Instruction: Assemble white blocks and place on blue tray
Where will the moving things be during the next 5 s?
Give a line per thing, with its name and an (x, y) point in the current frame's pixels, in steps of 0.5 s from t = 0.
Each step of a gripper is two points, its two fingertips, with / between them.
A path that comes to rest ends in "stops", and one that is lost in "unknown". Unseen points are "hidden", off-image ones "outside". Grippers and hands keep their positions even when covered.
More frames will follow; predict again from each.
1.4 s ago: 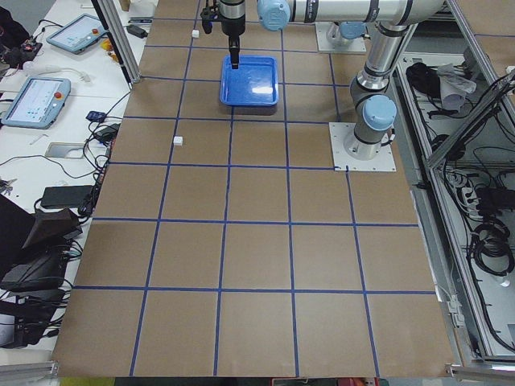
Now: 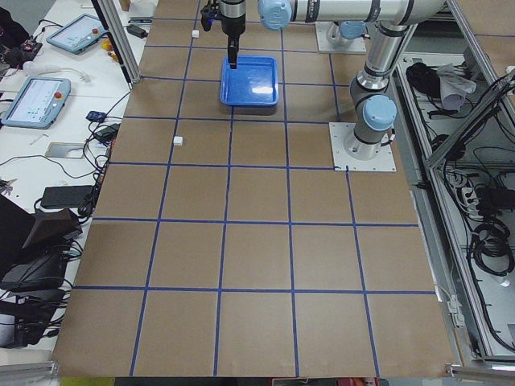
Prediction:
robot's left gripper: (234, 69)/(236, 52) (230, 66)/(233, 49) (209, 79)/(215, 62) (180, 114)/(192, 97) (172, 139)/(188, 123) (167, 150)/(184, 137) (167, 149)/(187, 141) (167, 140)/(189, 137) (166, 139)/(188, 140) stops
robot's right gripper: outside outside outside outside outside outside outside (214, 3)/outside (208, 11)/(193, 6) (205, 18)/(189, 14) (200, 25)/(185, 21)

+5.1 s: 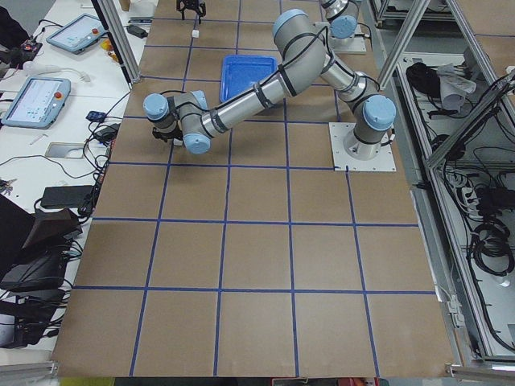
small white block: (178, 141) (178, 141) (178, 141) hidden hidden hidden (243, 78) (249, 80) (253, 82) stops
small white block: (196, 34) (196, 34) (196, 34) (195, 34) (194, 34) (194, 34) (194, 33) (195, 32) (202, 35) (217, 43) (229, 51)
robot's left gripper: (168, 141)/(186, 143) (169, 143)/(184, 144) (173, 141)/(181, 142) (182, 117)/(190, 117) (203, 84)/(211, 84) (226, 74)/(234, 73) (242, 83)/(249, 83) (249, 85)/(256, 85) (250, 85)/(257, 85) (249, 87)/(257, 86) (246, 87)/(259, 87)
robot's right gripper: (200, 25)/(184, 22) (200, 32)/(185, 29) (203, 33)/(188, 31) (203, 34)/(189, 32) (201, 34)/(190, 33) (199, 35)/(192, 35) (197, 35)/(191, 34) (195, 32)/(188, 31) (209, 36)/(202, 35) (224, 44)/(217, 43) (235, 53)/(228, 52)

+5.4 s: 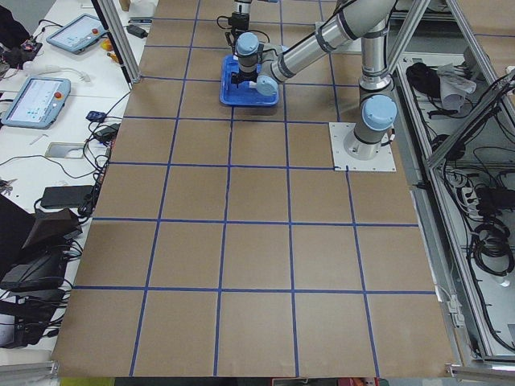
robot's left gripper: (238, 87)/(257, 87) (235, 88)/(253, 87) (243, 90)/(251, 90) (246, 92)/(249, 92) (246, 91)/(250, 91) (248, 89)/(248, 89) stops
robot's right gripper: (242, 59)/(235, 58) (250, 67)/(244, 66) (255, 71)/(248, 70) (255, 72)/(248, 71) (257, 77)/(250, 76) (257, 77)/(250, 76) (256, 78)/(250, 77) (257, 80)/(251, 79) stops

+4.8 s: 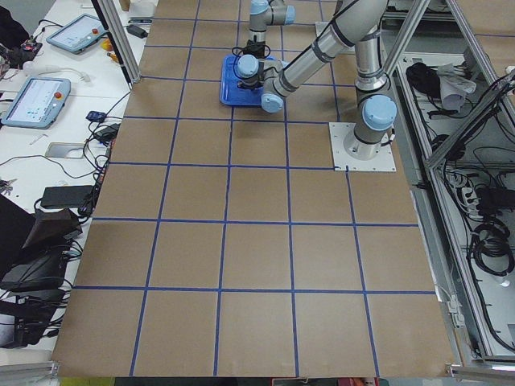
robot's left gripper: (252, 89)/(252, 89) (252, 89)/(252, 89) (252, 89)/(252, 89) (252, 89)/(252, 89) (251, 88)/(251, 88) (240, 85)/(248, 84) (229, 68)/(246, 62) (238, 51)/(255, 38) (244, 57)/(256, 41) (241, 66)/(248, 51) (232, 66)/(235, 49)
robot's right gripper: (259, 82)/(252, 81) (259, 83)/(252, 82) (259, 82)/(251, 81) (263, 80)/(247, 78) (261, 72)/(244, 69) (250, 57)/(237, 50) (241, 37)/(237, 27) (247, 16)/(248, 6) (259, 3)/outside outside outside

